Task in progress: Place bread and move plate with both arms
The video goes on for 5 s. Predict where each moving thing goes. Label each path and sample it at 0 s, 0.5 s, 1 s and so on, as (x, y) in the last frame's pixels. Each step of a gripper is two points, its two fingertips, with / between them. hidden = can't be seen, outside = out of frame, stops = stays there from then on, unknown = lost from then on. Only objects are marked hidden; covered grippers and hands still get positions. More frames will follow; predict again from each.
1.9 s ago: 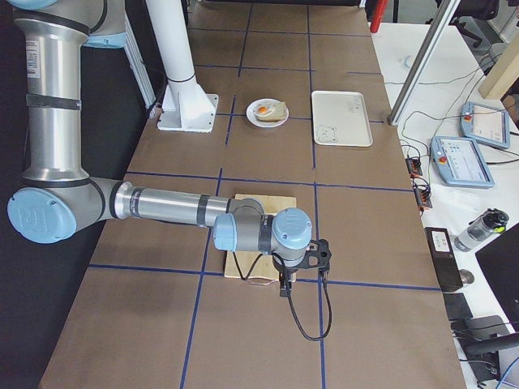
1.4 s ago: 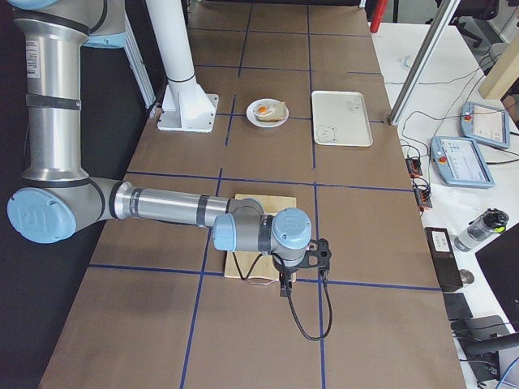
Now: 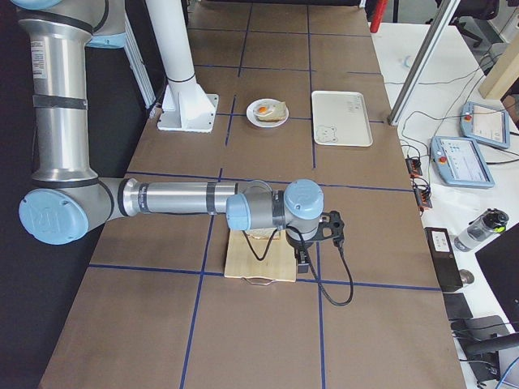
loose bread slice: (263, 229) (263, 229) (263, 229) (263, 229) (263, 229) (263, 229) (263, 229) (263, 228) (264, 225) (275, 202) (290, 168)
robot's right gripper: (297, 239)/(300, 267) (298, 228)/(299, 254) (287, 217)/(285, 242) (274, 216)/(272, 239) (268, 225)/(266, 242) (265, 232)/(264, 244) (263, 236)/(262, 245) (263, 238)/(263, 241) (265, 234)/(265, 236) (272, 225)/(272, 226) (285, 200)/(284, 202)

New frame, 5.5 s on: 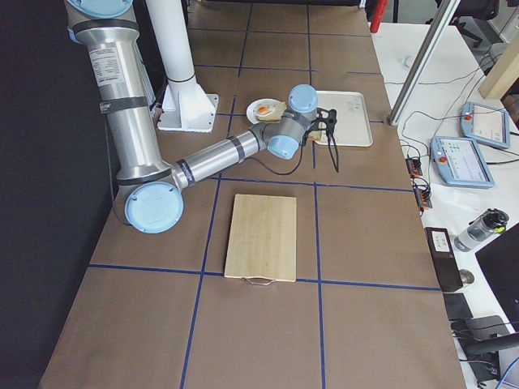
loose bread slice: (307, 131) (293, 121) (279, 111) hidden hidden hidden hidden hidden (267, 107) stops
robot's left gripper: outside/(284, 1) outside/(283, 1) outside/(283, 2) outside/(283, 2) outside/(284, 1) outside outside (289, 14)/(291, 16) (286, 38)/(290, 38) (281, 60)/(288, 55) (271, 84)/(278, 79)
robot's right gripper: (305, 135)/(305, 137) (289, 106)/(289, 108) (275, 108)/(275, 109) (268, 114)/(268, 115) (270, 110)/(270, 119) (288, 107)/(287, 125) (304, 121)/(304, 140) (300, 144)/(305, 162) (293, 178)/(297, 199) (289, 196)/(290, 219) (289, 201)/(289, 225)

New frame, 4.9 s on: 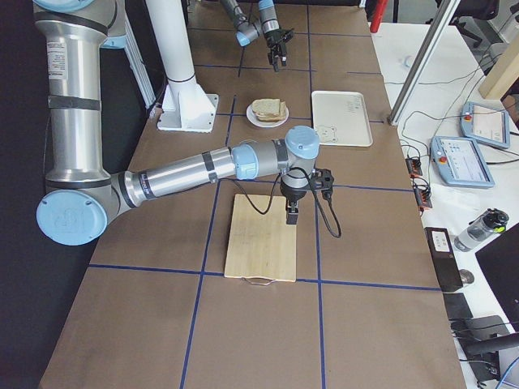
loose bread slice: (267, 107) (267, 107) (267, 107) (267, 107) (267, 107) (267, 108) (270, 107) (276, 105) (284, 102) (297, 101) (319, 104)
white round plate: (268, 113) (268, 113) (268, 113) (268, 114) (268, 114) (268, 114) (269, 114) (274, 111) (281, 108) (294, 107) (317, 111)
bread slice with fried egg: (270, 112) (270, 112) (270, 112) (270, 112) (271, 112) (271, 113) (273, 112) (279, 110) (287, 107) (300, 106) (321, 109)
robot's left gripper: (273, 79)/(280, 74) (269, 95)/(272, 93) (263, 102)/(267, 101) (262, 106)/(265, 105) (261, 108)/(264, 107) (260, 109)/(262, 108) (260, 108)/(261, 108) (262, 103)/(262, 103) (270, 99)/(270, 99) (287, 97)/(288, 96) (311, 102)/(311, 101)

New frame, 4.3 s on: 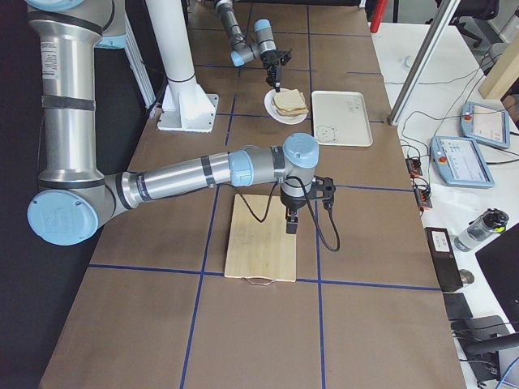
loose bread slice: (289, 100) (311, 103) (333, 106) (338, 107) stops
white round plate: (285, 106) (308, 109) (330, 113) (336, 113) stops
bread slice with fried egg: (291, 105) (313, 107) (334, 110) (340, 111) stops
robot's left gripper: (279, 97)/(279, 97) (302, 99)/(302, 98) (316, 106)/(317, 106) (321, 107)/(322, 106) (319, 97)/(328, 93) (321, 69)/(330, 66) (316, 37)/(321, 40) (306, 9)/(306, 17) outside/(291, 3) outside/(280, 3) outside/(279, 4)
robot's right gripper: (291, 206)/(290, 231) (290, 206)/(289, 231) (290, 206)/(289, 231) (290, 207)/(289, 232) (290, 207)/(289, 232) (290, 207)/(289, 232) (289, 208)/(288, 233) (289, 210)/(287, 235) (288, 214)/(287, 239) (289, 219)/(288, 245) (286, 238)/(286, 266)

